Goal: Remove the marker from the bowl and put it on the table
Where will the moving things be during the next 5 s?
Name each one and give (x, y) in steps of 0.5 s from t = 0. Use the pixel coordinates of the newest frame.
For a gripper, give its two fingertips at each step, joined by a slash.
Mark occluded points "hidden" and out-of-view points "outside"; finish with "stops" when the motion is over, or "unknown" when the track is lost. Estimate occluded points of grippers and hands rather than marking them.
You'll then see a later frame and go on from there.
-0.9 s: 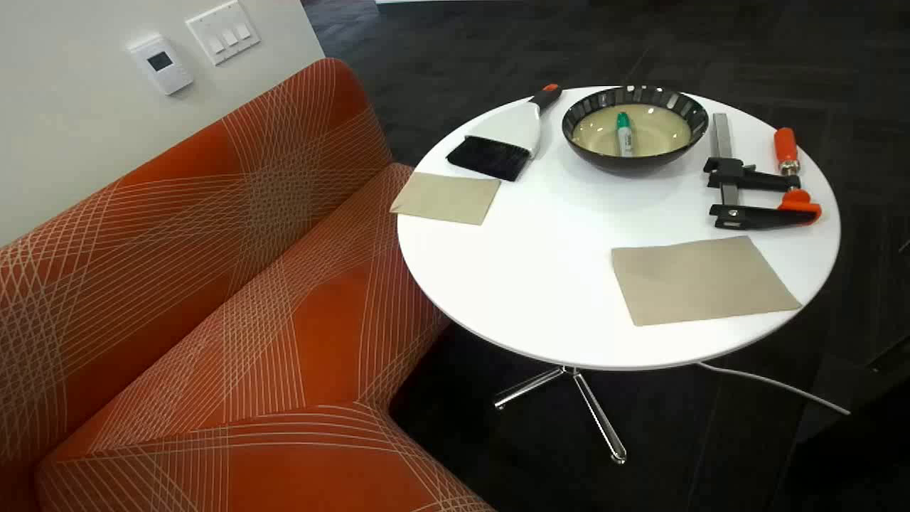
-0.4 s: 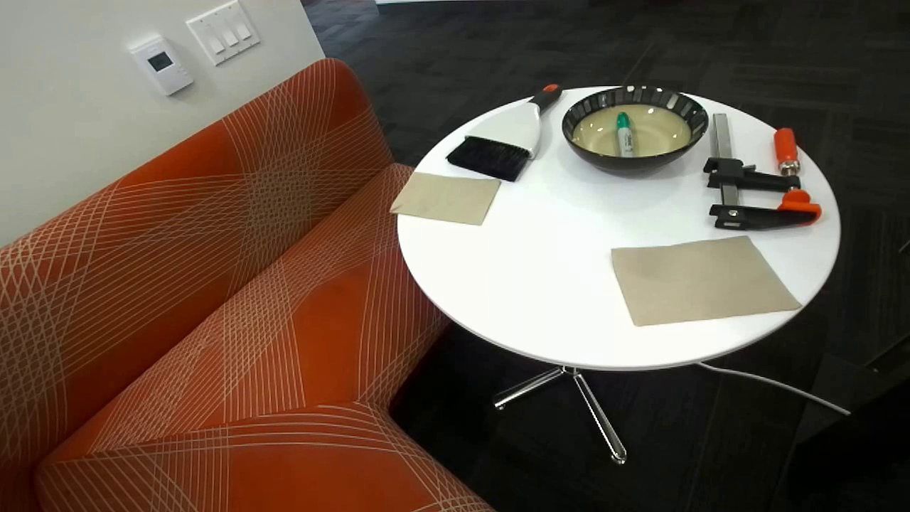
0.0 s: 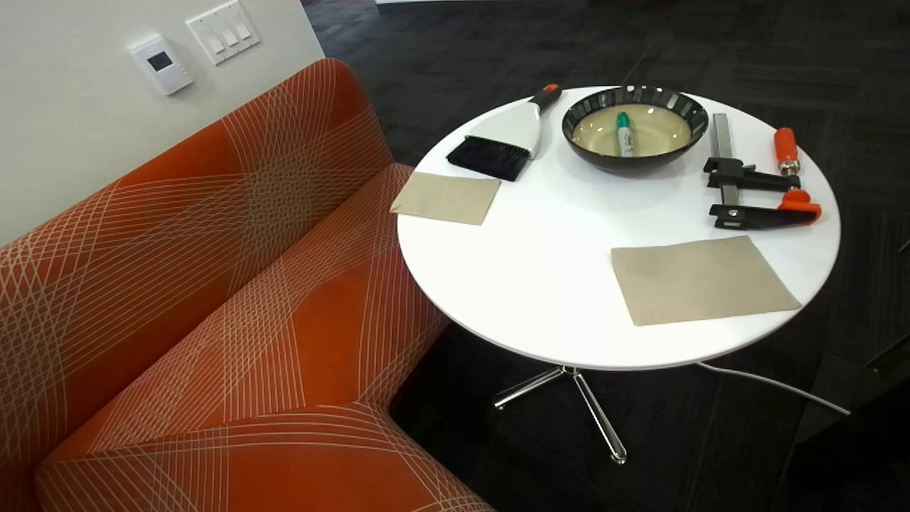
gripper: outside outside outside outside outside outside/(613, 1) (672, 15)/(608, 37) (660, 73)/(599, 86) (657, 105)/(599, 115) (655, 120)/(605, 130) (634, 133)/(617, 136)

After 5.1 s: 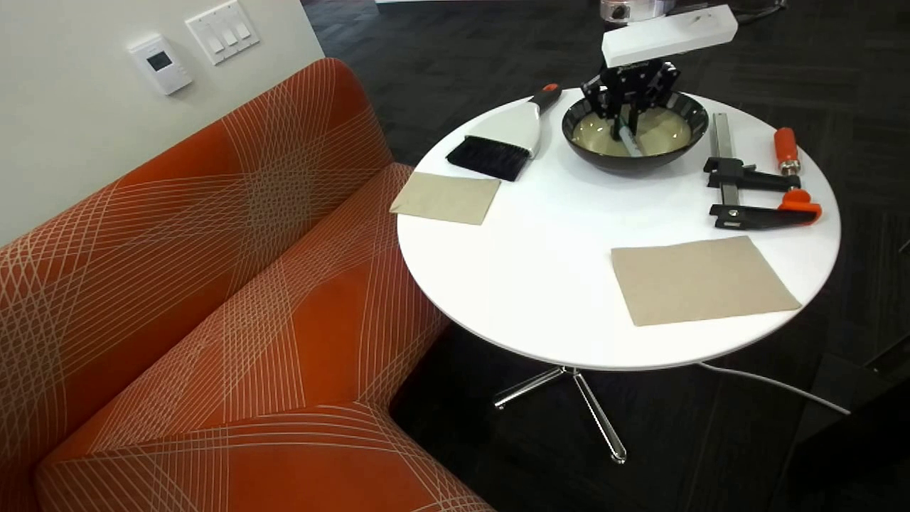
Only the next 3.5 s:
gray marker with green cap: (628, 139) (621, 108) (620, 99) (619, 163) (631, 238) (614, 271) (588, 284) (570, 280)
gripper: (631, 133)/(617, 136) (621, 96)/(606, 98) (610, 83)/(594, 87) (600, 149)/(586, 158) (600, 222)/(590, 235) (582, 259)/(575, 272) (555, 269)/(548, 283) (556, 248)/(534, 287)

